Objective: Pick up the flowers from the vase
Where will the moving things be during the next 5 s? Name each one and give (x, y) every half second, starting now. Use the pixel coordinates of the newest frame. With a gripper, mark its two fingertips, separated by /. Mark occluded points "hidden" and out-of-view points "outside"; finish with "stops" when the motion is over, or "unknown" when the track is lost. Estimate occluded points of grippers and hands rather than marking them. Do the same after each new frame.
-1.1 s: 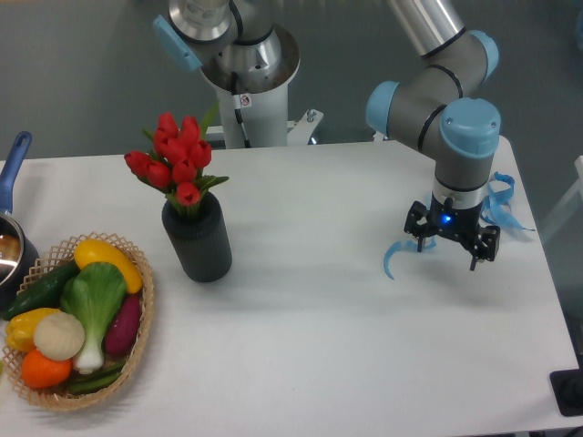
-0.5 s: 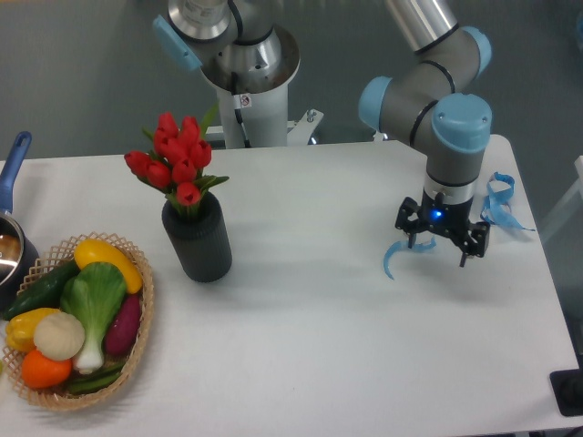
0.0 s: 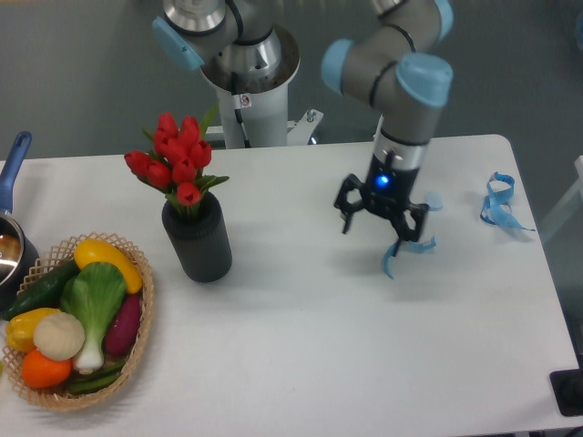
red tulip bouquet: (179, 171) (179, 171) (179, 171) (178, 171) (173, 172) (168, 174) (168, 174) (166, 166) (161, 145) (163, 121) (166, 97)
black cylindrical vase: (197, 238) (197, 238) (197, 238) (197, 238) (195, 238) (194, 238) (191, 236) (185, 229) stops
gripper: (385, 250)/(341, 229) (327, 213)/(285, 191) (276, 205)/(237, 179) (228, 204)/(195, 174) (213, 206)/(181, 173) (196, 210)/(167, 175) (177, 200)/(176, 199) (174, 192)/(173, 191) (166, 173)/(165, 172) (160, 150)/(158, 148) (159, 128)/(157, 127)

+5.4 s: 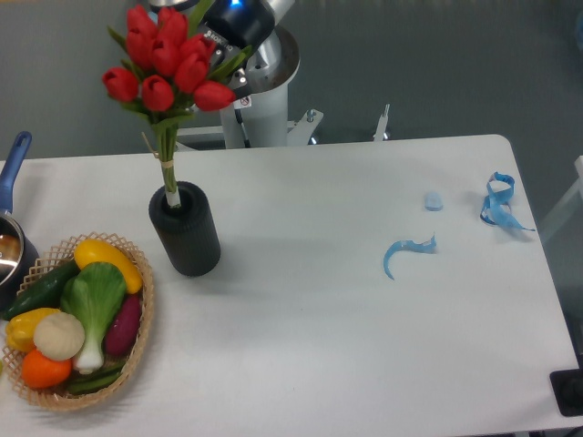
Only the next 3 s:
red tulip bouquet: (169, 77) (284, 118) (400, 159) (459, 199) (475, 239) (482, 259) (481, 281)
gripper: (167, 117)/(164, 115) (243, 120)/(240, 119) (397, 159)/(392, 158) (438, 222)/(433, 221) (462, 237)/(458, 237) (477, 244)/(471, 243) (478, 255)/(472, 254)

